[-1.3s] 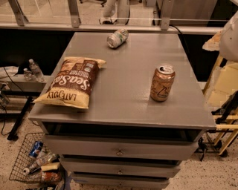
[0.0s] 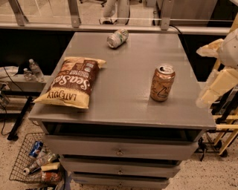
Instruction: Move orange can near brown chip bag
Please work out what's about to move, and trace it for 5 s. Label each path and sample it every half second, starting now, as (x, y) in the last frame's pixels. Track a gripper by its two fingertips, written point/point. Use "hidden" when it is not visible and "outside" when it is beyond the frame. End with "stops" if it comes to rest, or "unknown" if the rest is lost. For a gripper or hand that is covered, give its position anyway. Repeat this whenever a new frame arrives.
orange can: (163, 83) (163, 83) (163, 83) (163, 83) (163, 83) (161, 84) (158, 80) (158, 73) (141, 76) (125, 80) (108, 83)
robot gripper: (197, 52)/(198, 104) (186, 54)/(186, 102) (171, 56)/(168, 103) (169, 58)/(161, 100) (167, 60)/(157, 93) (162, 64)/(154, 87) (158, 62)/(151, 82) (157, 53)/(152, 75) (139, 56)/(136, 79) (120, 60)/(119, 83) (102, 64)/(102, 87)

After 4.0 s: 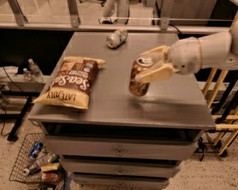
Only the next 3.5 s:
orange can: (141, 76) (125, 80) (108, 83) (96, 85) (94, 84) (94, 82) stops
robot gripper: (139, 56)/(136, 79) (120, 60)/(119, 83) (102, 64)/(102, 87) (89, 66)/(91, 89) (87, 66)/(90, 88) (86, 65)/(89, 89) (87, 56)/(96, 99) (101, 49)/(110, 94)

